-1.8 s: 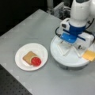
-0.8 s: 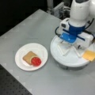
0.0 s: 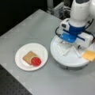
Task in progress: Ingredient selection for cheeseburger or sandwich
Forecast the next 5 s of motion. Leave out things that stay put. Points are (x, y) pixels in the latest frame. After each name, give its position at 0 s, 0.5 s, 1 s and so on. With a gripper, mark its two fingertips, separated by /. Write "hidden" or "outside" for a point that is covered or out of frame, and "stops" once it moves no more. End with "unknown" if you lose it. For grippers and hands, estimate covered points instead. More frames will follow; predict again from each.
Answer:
yellow cheese slice: (90, 56) (90, 56) (90, 55) (90, 55) (90, 54) (91, 52) (91, 50) (92, 48) (92, 47) (92, 45) (91, 44)
gripper: (67, 42)/(78, 48) (67, 42)/(78, 48) (67, 43)/(78, 49) (66, 44)/(78, 49) (66, 45)/(78, 49) (65, 45)/(78, 48) (65, 46)/(78, 47) (65, 47)/(78, 47) (66, 47)/(78, 46) (66, 48)/(79, 46) (67, 48)/(79, 45)

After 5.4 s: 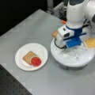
brown bread slice: (59, 35) (58, 36) (58, 37) (58, 37) (58, 37) (57, 37) (57, 37) (57, 38) stops
yellow cheese slice: (91, 43) (90, 41) (90, 41) (90, 40) (90, 40) (90, 40) (91, 40) (91, 40) (91, 40) (90, 40) (90, 40)
gripper: (67, 49)/(79, 45) (67, 49)/(78, 45) (68, 49)/(78, 44) (68, 49)/(78, 44) (68, 49)/(79, 45) (68, 49)/(80, 45) (68, 49)/(80, 45) (69, 49)/(81, 45) (69, 48)/(81, 44) (69, 48)/(82, 44) (69, 47)/(82, 42)

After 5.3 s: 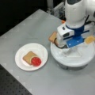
gripper: (69, 46)/(82, 42) (66, 41)/(80, 39) (66, 38)/(80, 39) (65, 32)/(78, 36) (64, 29)/(76, 34) (62, 24)/(73, 28) (60, 23)/(70, 24) (54, 23)/(62, 22) (53, 23)/(60, 21) (51, 26)/(57, 23) (50, 30)/(55, 25)

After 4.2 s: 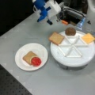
gripper: (52, 25)/(59, 22) (50, 28)/(56, 24) (50, 31)/(55, 27) (50, 34)/(55, 30) (50, 35)/(55, 31) (51, 36)/(56, 31) (52, 37)/(56, 32) (53, 37)/(57, 31) (54, 37)/(58, 32) (54, 37)/(57, 33) (55, 35)/(56, 34)

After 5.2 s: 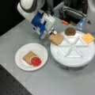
brown bread slice: (56, 39) (55, 38) (50, 34) (46, 34) (41, 34) (37, 36) (33, 42) (31, 47) (32, 51) (30, 53) (28, 52)
gripper: (55, 35)/(56, 34) (54, 35)/(54, 34) (49, 30)/(50, 29) (44, 28)/(45, 27) (40, 27)/(41, 26) (36, 31)/(36, 30) (31, 38)/(32, 38) (30, 44)/(30, 43) (31, 49)/(31, 48) (30, 50)/(31, 49) (27, 48)/(27, 47)

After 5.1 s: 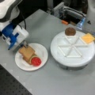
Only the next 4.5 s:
brown bread slice: (27, 52) (26, 53) (26, 53) (27, 52) (30, 51) (32, 51) (32, 52) (31, 53) stops
gripper: (26, 48)/(27, 48) (25, 50)/(26, 50) (25, 49)/(26, 48) (26, 48)/(27, 47) (30, 47)/(31, 46) (31, 46)/(32, 46) (31, 48)/(32, 47) (30, 49)/(31, 48) stops

